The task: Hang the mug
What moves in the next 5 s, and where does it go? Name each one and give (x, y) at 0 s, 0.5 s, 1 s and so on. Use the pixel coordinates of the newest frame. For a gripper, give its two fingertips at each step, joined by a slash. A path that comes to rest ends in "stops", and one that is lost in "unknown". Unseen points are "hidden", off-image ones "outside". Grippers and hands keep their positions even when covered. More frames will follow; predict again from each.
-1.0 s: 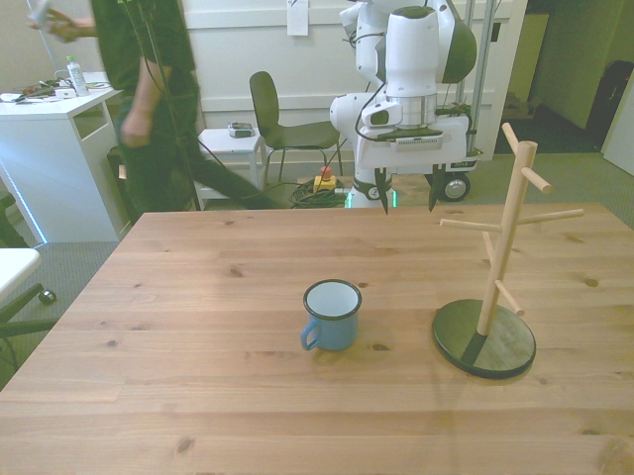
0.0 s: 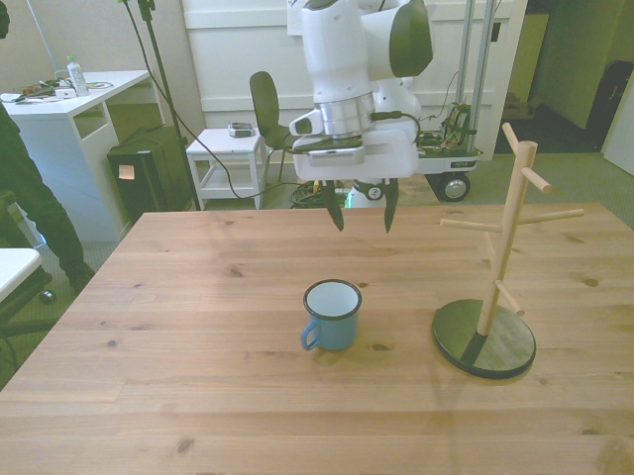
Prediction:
blue enamel mug: (331, 316) (331, 316) (331, 316) (331, 316) (331, 316) (331, 316) (331, 315) (332, 313) (336, 302) (358, 254) (391, 216)
robot gripper: (341, 231)/(387, 233) (319, 242)/(364, 246) (297, 254)/(341, 260) (281, 266)/(323, 274) (286, 281)/(326, 291) (292, 296)/(330, 307) (306, 300)/(325, 305) (310, 298)/(319, 301) (312, 292)/(318, 294) (332, 246)/(338, 247) (364, 209)/(371, 209)

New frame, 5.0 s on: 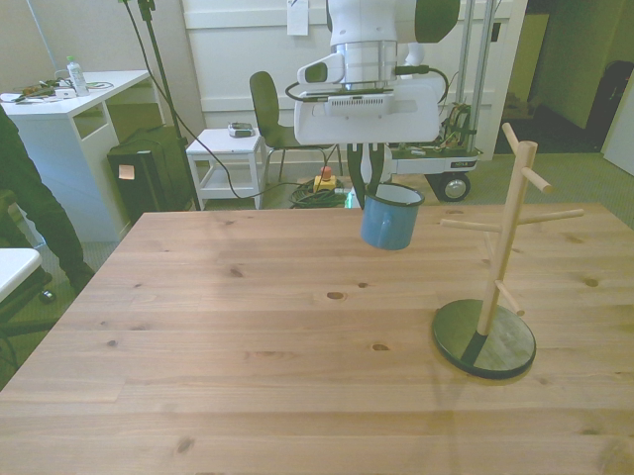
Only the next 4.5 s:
blue enamel mug: (391, 216) (396, 200) (402, 189) (412, 191) (431, 198) (429, 203) (429, 199) (452, 208) (455, 211) (454, 245)
robot gripper: (364, 209)/(371, 209) (369, 193)/(375, 193) (375, 182)/(381, 182) (383, 184)/(390, 184) (405, 191)/(412, 191) (403, 196)/(410, 196) (402, 192)/(409, 192) (425, 202)/(432, 203) (426, 210)/(434, 210) (414, 206)/(435, 209)

